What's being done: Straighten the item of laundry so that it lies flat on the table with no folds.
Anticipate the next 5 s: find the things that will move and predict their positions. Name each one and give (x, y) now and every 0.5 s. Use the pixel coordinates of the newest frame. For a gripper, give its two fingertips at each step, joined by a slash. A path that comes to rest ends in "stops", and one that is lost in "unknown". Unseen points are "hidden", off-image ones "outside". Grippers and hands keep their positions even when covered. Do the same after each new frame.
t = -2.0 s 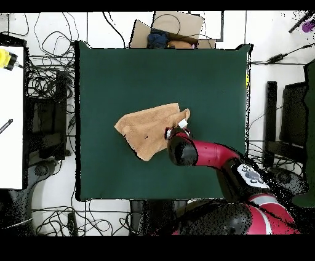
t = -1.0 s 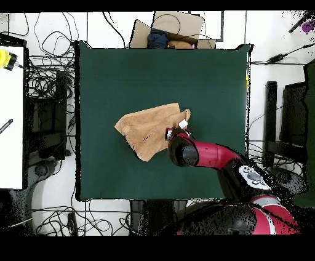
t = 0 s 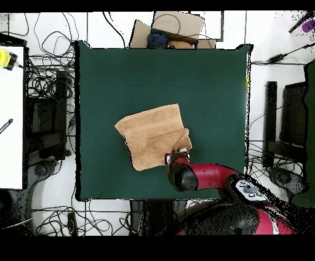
gripper: (174, 150)/(174, 150) (175, 151)/(175, 151) (176, 153)/(176, 153) (176, 153)/(176, 153) (176, 154)/(176, 154) (176, 154)/(176, 154) (176, 154)/(176, 154) (176, 154)/(176, 154) (176, 154)/(176, 154) (176, 154)/(176, 154) (177, 157)/(177, 157)

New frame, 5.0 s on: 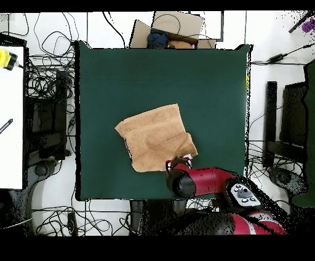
tan towel: (156, 139) (158, 142) (159, 143) (158, 143) (157, 144) (160, 147) (169, 154) (170, 155) (168, 155) (169, 157) (170, 158)
gripper: (177, 157)/(177, 157) (183, 159)/(183, 159) (181, 161)/(181, 161) (181, 161)/(181, 161) (176, 166)/(176, 166) (180, 168)/(180, 168) (189, 174)/(189, 174) (190, 173)/(190, 173) (186, 175)/(186, 175) (184, 179)/(184, 179) (184, 180)/(186, 179)

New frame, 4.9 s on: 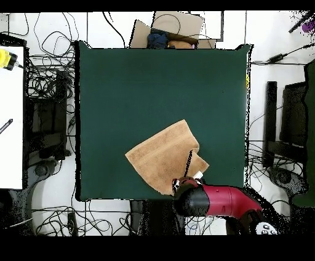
gripper: (185, 180)/(185, 180) (179, 179)/(189, 179) (177, 177)/(187, 176) (174, 170)/(184, 169) (168, 148)/(177, 147) (163, 139)/(172, 139) (162, 131)/(171, 131) (162, 130)/(171, 129) (163, 129)/(170, 128) (166, 128)/(166, 128) (166, 128)/(166, 128)

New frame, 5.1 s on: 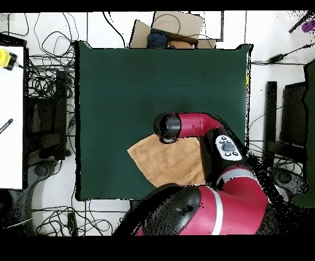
tan towel: (174, 161) (174, 161) (174, 161) (174, 161) (173, 156) (174, 146) (176, 139) stops
gripper: (166, 128)/(166, 128) (166, 127)/(166, 127) (166, 127)/(166, 127) (166, 128)/(167, 128) (168, 127)/(168, 127) (175, 113)/(175, 113) (177, 108)/(178, 108) (175, 108)/(182, 107) (174, 105)/(184, 104) (174, 104)/(185, 103) (169, 119)/(180, 118)

